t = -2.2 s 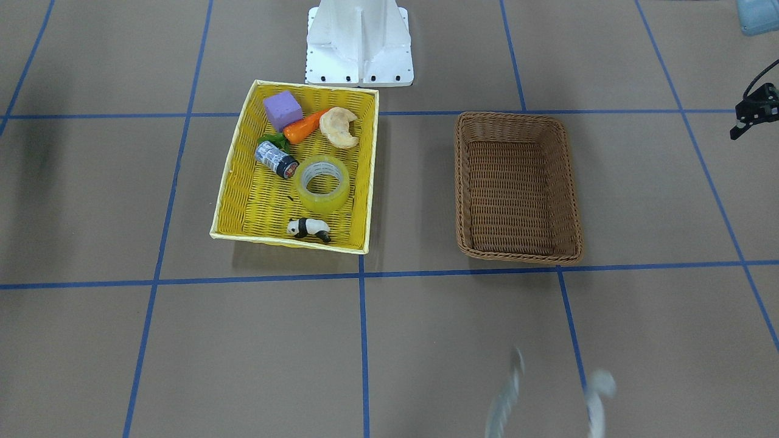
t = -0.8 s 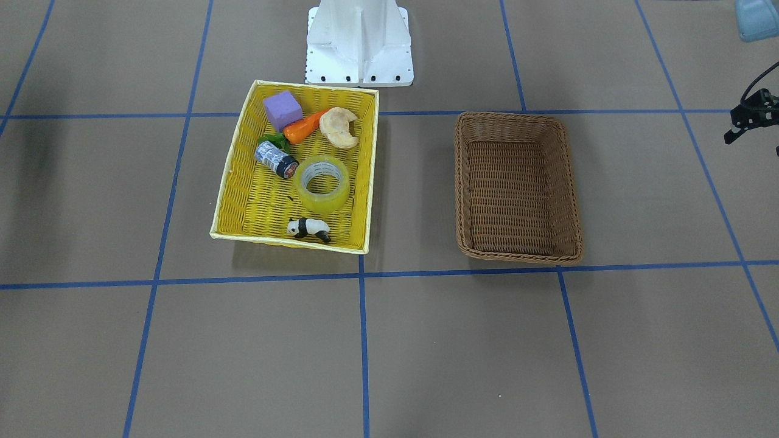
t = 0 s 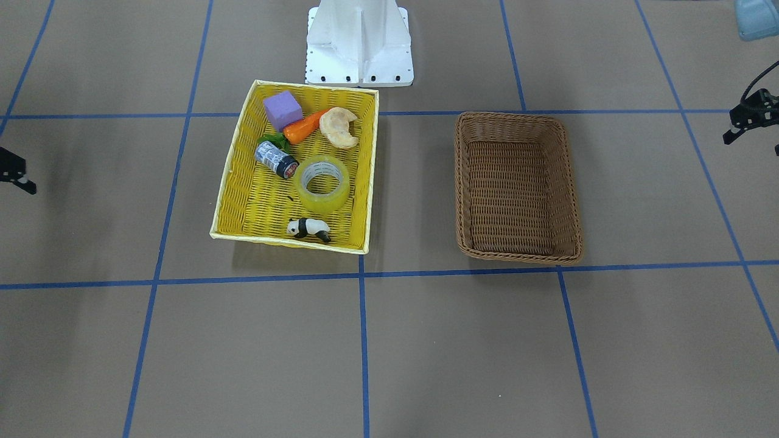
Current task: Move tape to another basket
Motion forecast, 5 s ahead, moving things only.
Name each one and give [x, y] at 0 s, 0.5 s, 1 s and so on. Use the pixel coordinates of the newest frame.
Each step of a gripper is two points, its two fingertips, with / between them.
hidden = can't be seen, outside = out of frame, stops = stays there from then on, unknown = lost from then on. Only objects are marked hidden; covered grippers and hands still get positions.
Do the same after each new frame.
yellow tape roll: [323, 184] [323, 184] [323, 184] [323, 184] [323, 184] [323, 179] [324, 171] [338, 152] [361, 127] [381, 103] [382, 95]
robot's left gripper: [775, 153]/[727, 141] [774, 153]/[728, 143] [775, 155]/[729, 146] [775, 156]/[729, 146] [774, 156]/[729, 147] [771, 155]/[726, 145] [761, 154]/[718, 142] [687, 157]/[652, 143] [580, 154]/[548, 134] [506, 142]/[480, 120] [443, 107]/[441, 89]
robot's right gripper: [38, 191]/outside [198, 187]/[156, 203] [308, 176]/[266, 188] [314, 180]/[278, 195] [313, 181]/[280, 196] [306, 186]/[293, 192] [301, 179]/[292, 183] [327, 161]/[318, 165] [353, 131]/[345, 136] [367, 116]/[361, 121] [369, 109]/[365, 114]

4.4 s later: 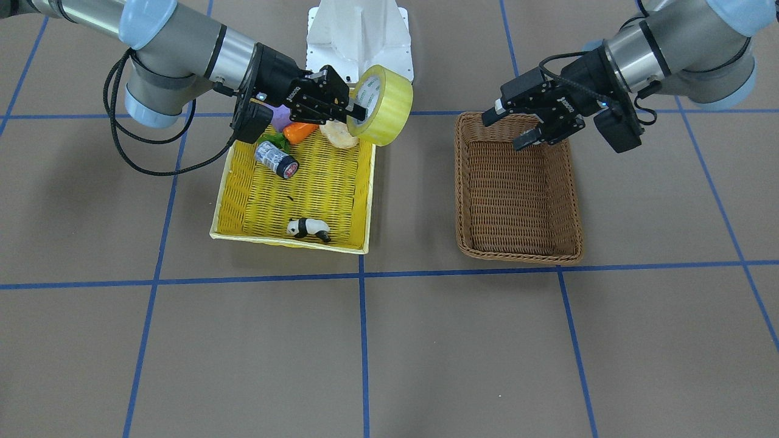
yellow tape roll: [381, 105] [382, 96] [382, 88] [388, 83] [396, 79] [402, 81] [405, 78] [419, 89] [469, 128] [526, 170] [547, 182]
robot's left gripper: [515, 145]/[487, 122] [451, 113]/[445, 95] [420, 87]/[428, 71] [408, 80]/[417, 64] [406, 81]/[414, 67] [401, 77]/[407, 67] [401, 73]/[404, 69] [406, 73]/[408, 69] [457, 123]/[458, 117] [528, 177]/[525, 174] [545, 186]/[539, 184]
robot's right gripper: [366, 117]/[360, 122] [368, 110]/[364, 115] [372, 100]/[369, 105] [382, 92]/[380, 97] [389, 90]/[387, 95] [395, 93]/[392, 97] [394, 89]/[386, 103] [376, 88]/[368, 109] [297, 116]/[287, 143] [164, 165]/[146, 190] [67, 200]/[35, 220]

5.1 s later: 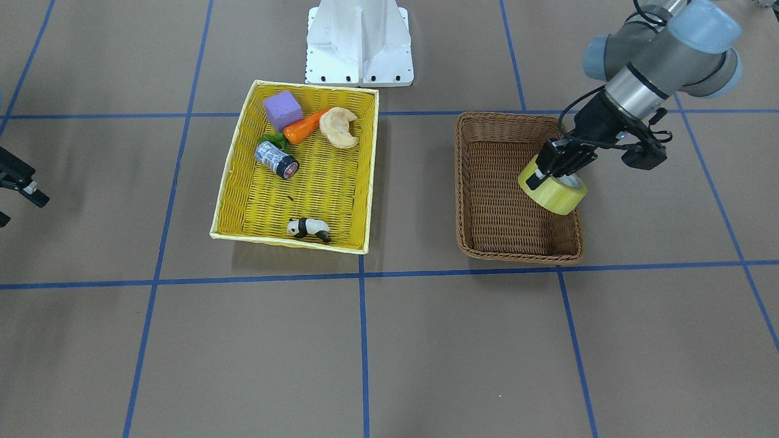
yellow tape roll: [553, 185] [535, 189] [517, 193] [514, 196] stops
robot's left gripper: [538, 186]/[531, 185] [514, 172]/[506, 174] [495, 193]/[486, 195] [500, 201]/[491, 203] [512, 188]/[479, 194] [603, 162]/[554, 159] [771, 183]/[715, 171] outside outside outside/[764, 184] outside/[762, 180]
robot's right gripper: [50, 204]/[15, 223] [16, 211]/outside [5, 203]/outside [5, 199]/outside [5, 198]/outside [6, 202]/outside [2, 205]/outside outside outside outside outside

